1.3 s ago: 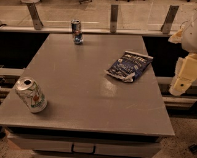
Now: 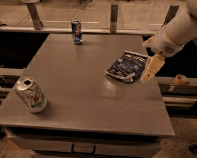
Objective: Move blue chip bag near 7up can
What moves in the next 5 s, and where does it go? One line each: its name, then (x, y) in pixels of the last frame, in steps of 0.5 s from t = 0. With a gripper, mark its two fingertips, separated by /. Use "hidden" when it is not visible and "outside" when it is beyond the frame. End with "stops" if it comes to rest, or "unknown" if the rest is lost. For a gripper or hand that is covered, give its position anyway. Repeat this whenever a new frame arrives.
blue chip bag: (129, 67) (129, 67) (129, 63) (127, 58) (126, 53) (127, 40) (122, 39) (108, 45) (94, 52) (80, 61) (70, 71)
robot gripper with yellow fingers: (143, 80)/(143, 44) (132, 80)/(134, 52) (128, 73)/(131, 53) (129, 63)/(131, 50) (130, 53)/(131, 47) (131, 40)/(132, 34) (127, 39)/(128, 33) (113, 46)/(114, 38) (99, 53)/(100, 45) (85, 61)/(86, 54) (76, 71)/(77, 63)

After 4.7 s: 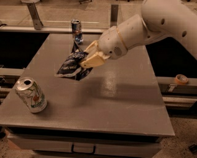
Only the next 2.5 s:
blue chip bag: (75, 64) (68, 74) (65, 80) (65, 86) stops
robot gripper with yellow fingers: (81, 64)/(82, 57) (73, 74)/(74, 66) (70, 81)/(71, 69) (74, 91)/(71, 62) (84, 92)/(81, 50) (112, 66)/(115, 19)

